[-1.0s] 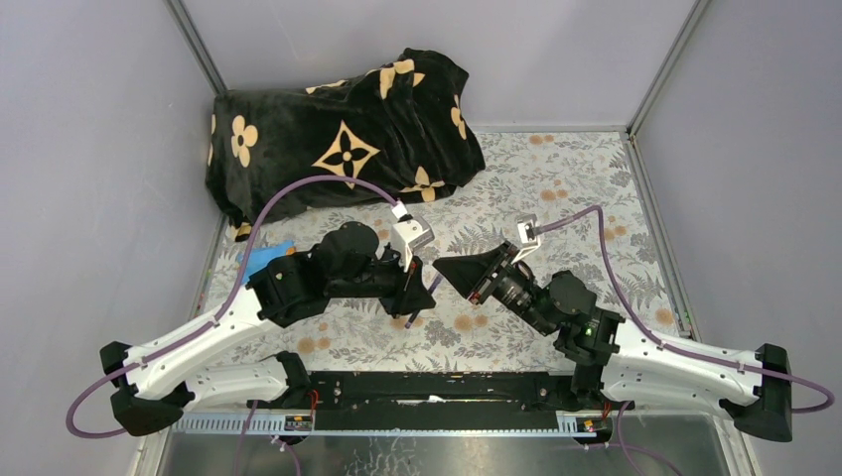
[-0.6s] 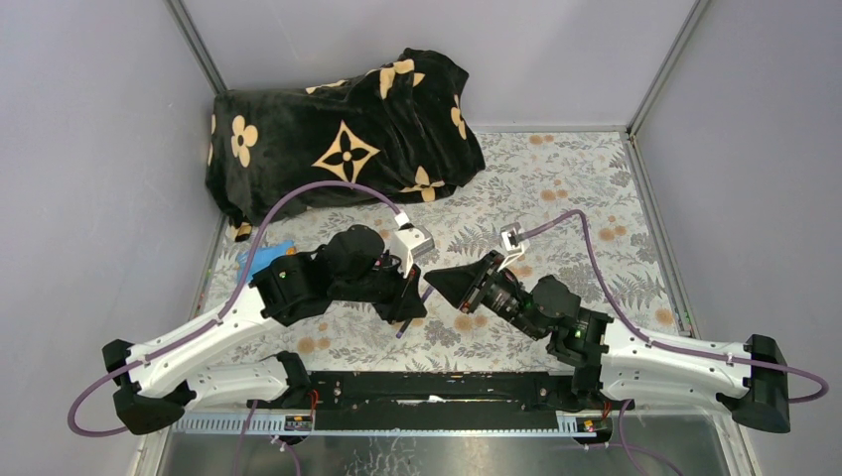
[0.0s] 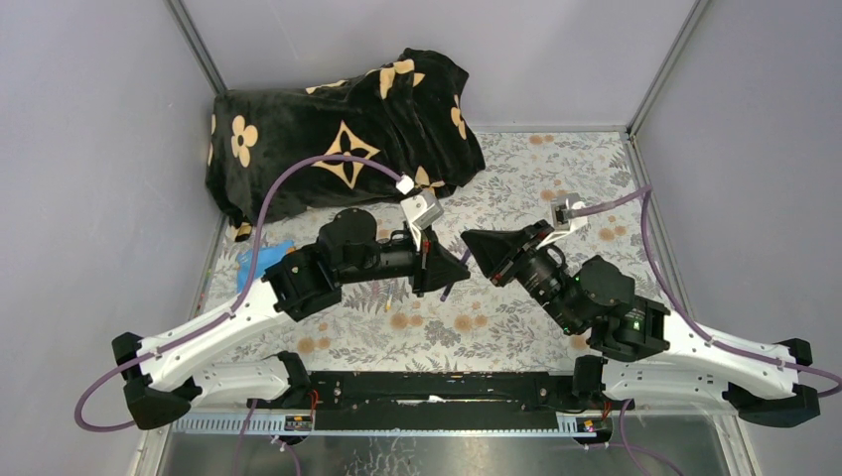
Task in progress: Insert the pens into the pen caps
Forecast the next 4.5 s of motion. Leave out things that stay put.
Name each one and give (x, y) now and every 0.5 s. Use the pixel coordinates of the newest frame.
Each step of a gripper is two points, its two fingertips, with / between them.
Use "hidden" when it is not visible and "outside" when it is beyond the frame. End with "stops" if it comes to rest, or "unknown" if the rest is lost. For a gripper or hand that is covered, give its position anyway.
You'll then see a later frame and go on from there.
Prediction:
purple pen: (457, 274) (457, 236) (436, 243) (424, 270) (416, 285) (408, 290) stops
translucent pen cap: hidden (462, 201) (440, 213) hidden hidden hidden hidden hidden (416, 270) (416, 270)
robot's left gripper: (469, 266)/(470, 267) (476, 222)/(477, 224) (442, 229)/(444, 230) (429, 260)/(431, 261) (418, 278)/(420, 278) (407, 283)/(409, 283) (401, 282)/(409, 284) (400, 249)/(417, 252) (337, 210)/(377, 209) (277, 226)/(317, 215)
robot's right gripper: (460, 235)/(463, 233) (471, 217)/(494, 201) (466, 234)/(500, 220) (475, 238)/(506, 230) (480, 263)/(508, 262) (474, 262)/(505, 261) (472, 264)/(504, 264) (480, 254)/(512, 255) (520, 221)/(560, 214) (563, 223)/(609, 214)

